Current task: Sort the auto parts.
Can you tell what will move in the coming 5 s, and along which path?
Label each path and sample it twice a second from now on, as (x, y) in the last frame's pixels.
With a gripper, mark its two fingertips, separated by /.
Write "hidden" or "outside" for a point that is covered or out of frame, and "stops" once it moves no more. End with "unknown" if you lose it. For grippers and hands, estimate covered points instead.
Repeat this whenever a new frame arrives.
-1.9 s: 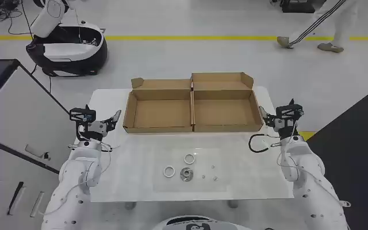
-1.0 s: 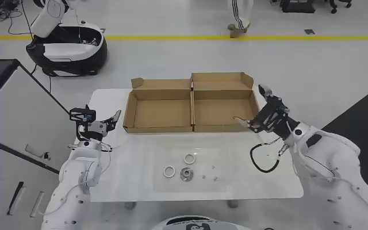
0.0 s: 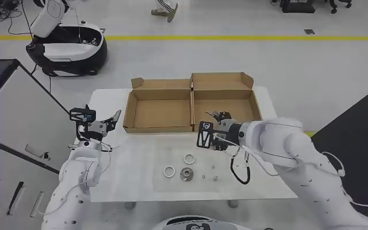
robot's right gripper: (205, 148)/(211, 108) (208, 164)/(208, 125) (211, 170)/(211, 134) (214, 173)/(212, 138) (215, 178)/(210, 143) (216, 179)/(212, 144) (216, 179)/(212, 144) (218, 180)/(216, 145) (218, 180)/(215, 149) (215, 176)/(214, 160) (216, 181)/(214, 165)

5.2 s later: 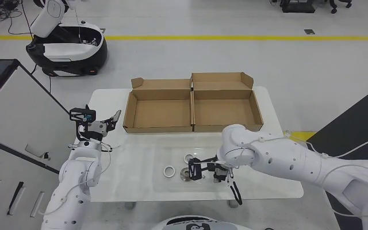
small silver bolt: (216, 178) (216, 178) (216, 178) (216, 178) (216, 179) (212, 175) (207, 168) (201, 161) (204, 159) (210, 157) (212, 161)
robot's right gripper: (217, 182)/(214, 166) (217, 182)/(215, 169) (217, 182)/(215, 169) (216, 181)/(215, 171) (216, 175)/(216, 175) (213, 171)/(213, 171) (206, 163)/(206, 162) (204, 156)/(204, 156) (198, 152)/(198, 152) (211, 153)/(211, 152) (214, 157)/(214, 157)

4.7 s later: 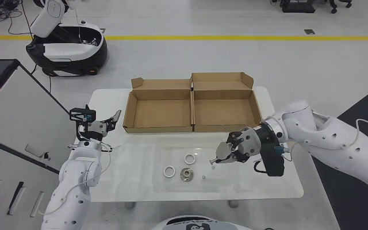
small silver bolt: (213, 162) (212, 160) (208, 158) (210, 156) (230, 154) (226, 149) (222, 145) (220, 142) (234, 143) (207, 136) (200, 132)
robot's right gripper: (214, 157)/(214, 157) (213, 156)/(213, 156) (205, 156)/(205, 155) (211, 150)/(211, 149) (240, 144)/(240, 143) (255, 138)/(255, 137) (286, 149)/(287, 148) (215, 130)/(215, 129) (257, 134)/(258, 133) (196, 124)/(196, 123) (214, 121)/(214, 120)

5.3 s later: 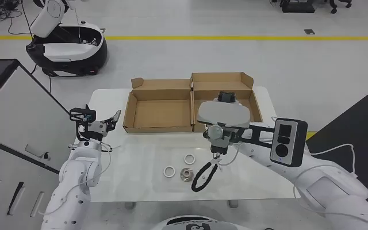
small silver bolt: (216, 132) (216, 132) (222, 117) (238, 81) (233, 70) (227, 68) (224, 67) (225, 74) hidden hidden hidden
robot's right gripper: (217, 123)/(217, 122) (217, 123)/(217, 122) (206, 114)/(207, 113) (238, 79)/(239, 78) (240, 63)/(240, 62) (228, 63)/(228, 63) (226, 63)/(226, 63) (226, 72)/(226, 72) (224, 73)/(224, 73) (221, 86)/(221, 86) (230, 93)/(230, 93)

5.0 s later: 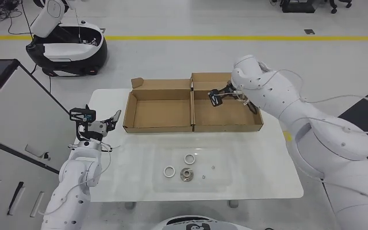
robot's right gripper: (230, 93)/(230, 93) (232, 102)/(232, 102) (233, 109)/(232, 109) (233, 113)/(232, 111) (235, 116)/(230, 103) (229, 110)/(218, 83) (211, 101)/(198, 72) (207, 109)/(191, 77) (206, 116)/(189, 83) (199, 124)/(181, 92) (189, 136)/(177, 103)

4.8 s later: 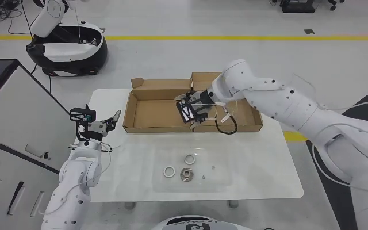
robot's right gripper: (192, 129)/(177, 96) (188, 141)/(178, 107) (188, 141)/(178, 107) (189, 150)/(184, 115) (196, 162)/(196, 127) (202, 170)/(205, 135) (205, 171)/(208, 137) (207, 176)/(210, 144) (207, 176)/(207, 159) (204, 178)/(205, 163) (203, 179)/(204, 166)

